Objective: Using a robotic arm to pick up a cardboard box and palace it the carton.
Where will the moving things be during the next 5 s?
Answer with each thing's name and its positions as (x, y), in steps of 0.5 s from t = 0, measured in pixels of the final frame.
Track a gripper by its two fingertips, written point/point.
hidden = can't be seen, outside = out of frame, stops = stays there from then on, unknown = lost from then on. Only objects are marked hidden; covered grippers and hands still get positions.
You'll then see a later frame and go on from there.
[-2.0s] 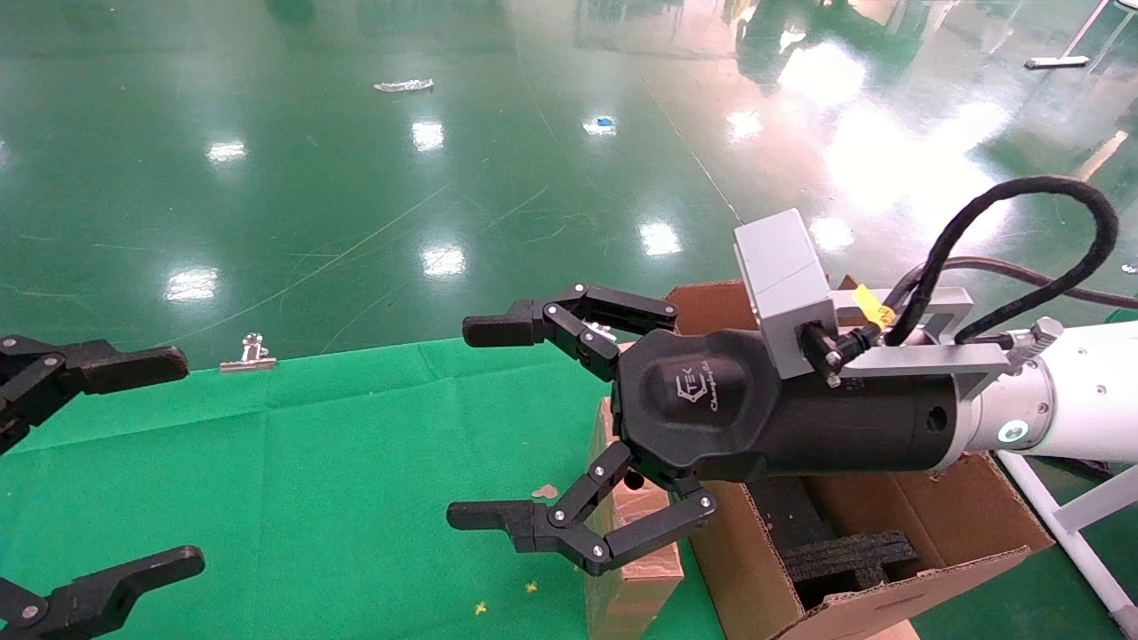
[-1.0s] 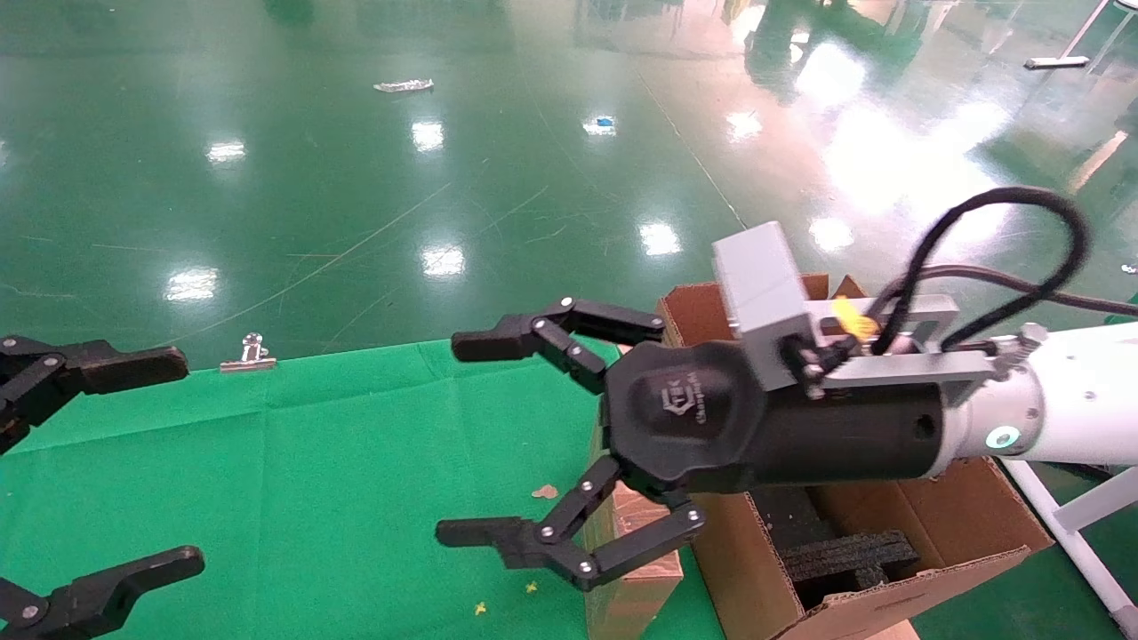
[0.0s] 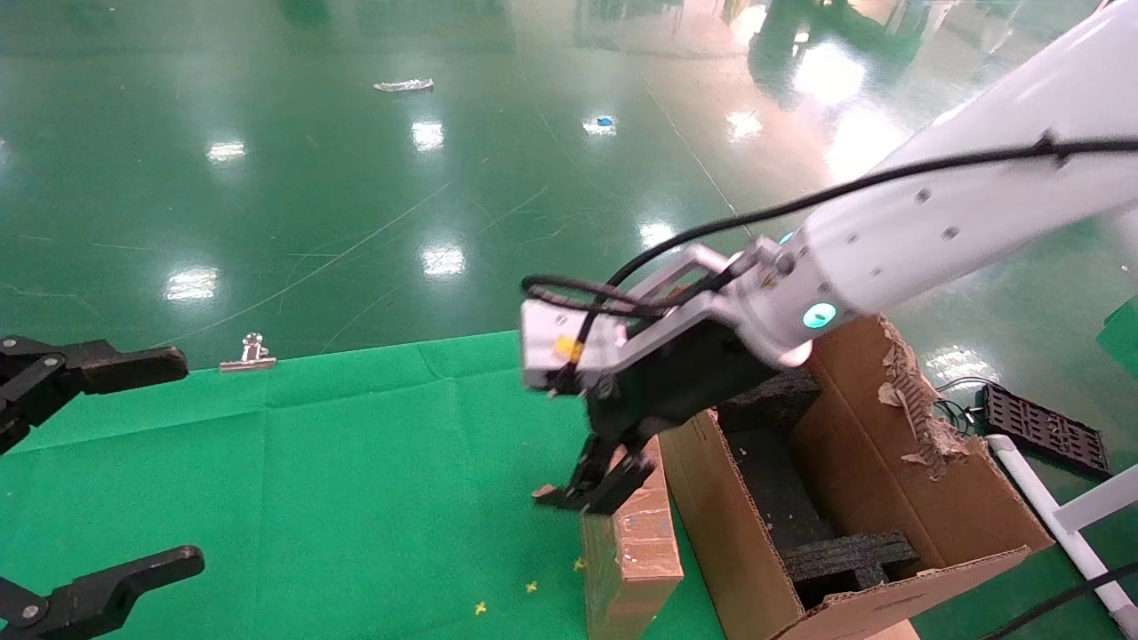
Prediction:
small brown cardboard box: (629, 517) (629, 517) (629, 517) (629, 517) (629, 517) (626, 489) (616, 420) (607, 350) (734, 149) (898, 260) (898, 382)
robot's left gripper: outside/(39, 449) outside/(39, 449) outside/(39, 449) outside/(39, 449) outside/(39, 449) outside/(40, 449) (63, 627)/(56, 459) (90, 576)/(84, 486) (98, 540)/(96, 514) stops
robot's right gripper: (544, 514)/(536, 424) (615, 503)/(606, 418) (642, 496)/(642, 416) (614, 484)/(665, 440) (598, 508)/(655, 476) (606, 532)/(660, 498) (618, 535)/(658, 509) (617, 446)/(633, 433) (729, 231)/(741, 222) (879, 280)/(892, 273) (906, 376)/(919, 371)

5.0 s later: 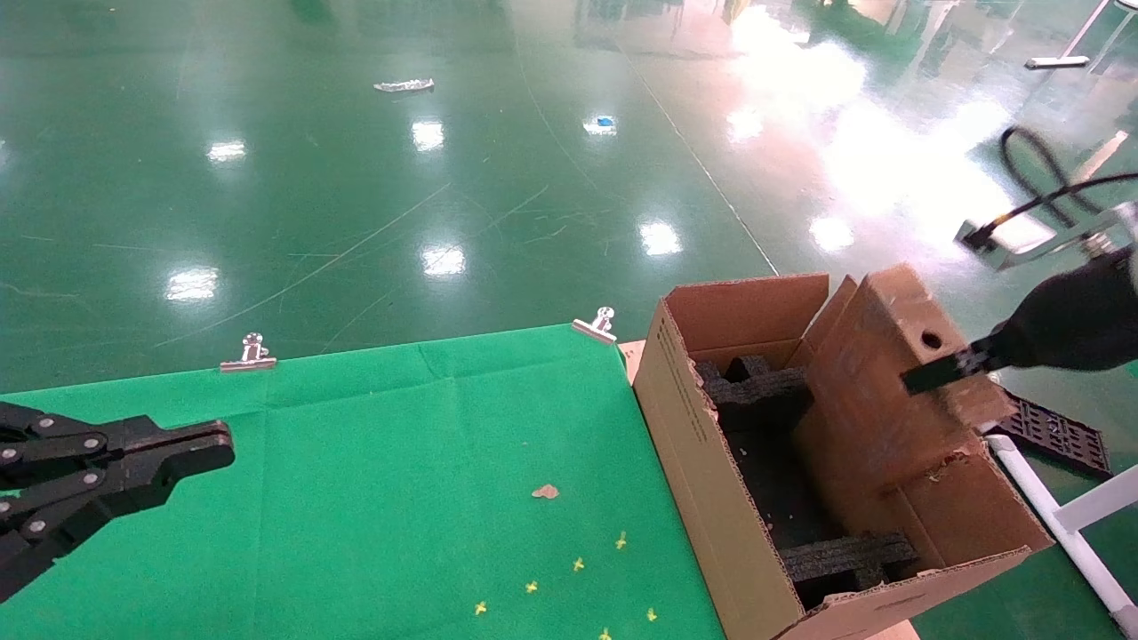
small brown cardboard box: (898, 382) (883, 410) (868, 438) (858, 458) (855, 465) (833, 475) (818, 480) stops
robot's left gripper: (98, 531)/(97, 521) (97, 547)/(94, 508) (84, 589)/(78, 478) (56, 638)/(49, 454) outside/(40, 449) stops
robot's right gripper: (906, 376)/(919, 371) (916, 421)/(929, 416) (888, 450)/(899, 447) (863, 477)/(874, 472) (862, 483)/(873, 477) (855, 478)/(879, 465) (841, 447)/(883, 426) (836, 313)/(888, 283) (816, 251)/(873, 218) (715, 293)/(760, 253) (607, 360)/(639, 304)

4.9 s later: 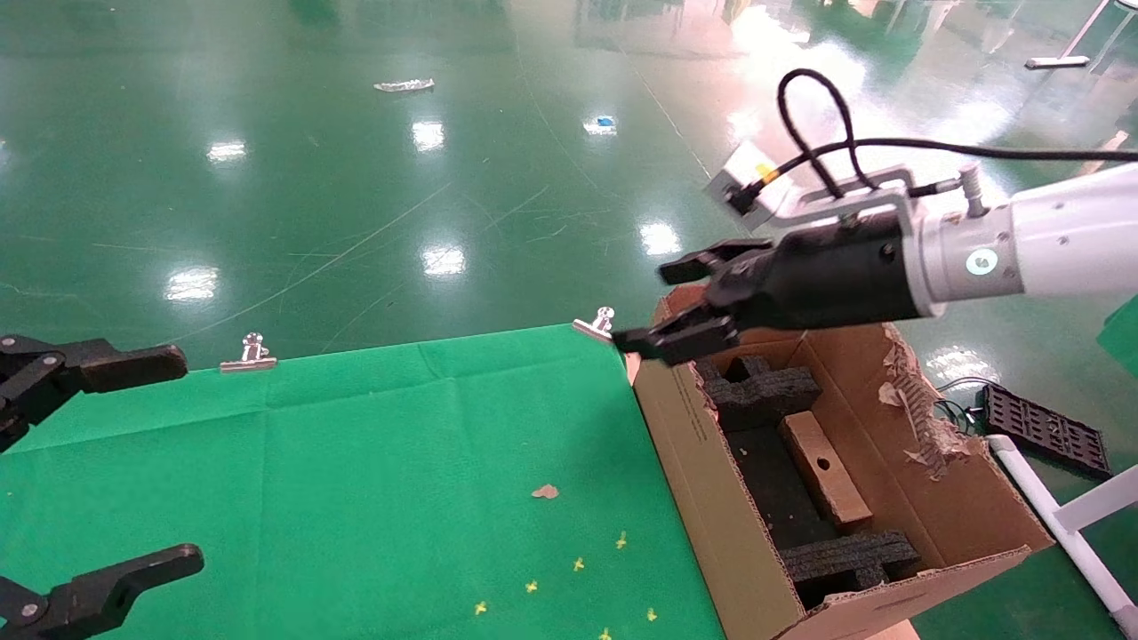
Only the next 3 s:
robot's right gripper: (627, 346)/(662, 294) (536, 416)/(559, 339) (479, 487)/(490, 369) (475, 528)/(479, 377) stops

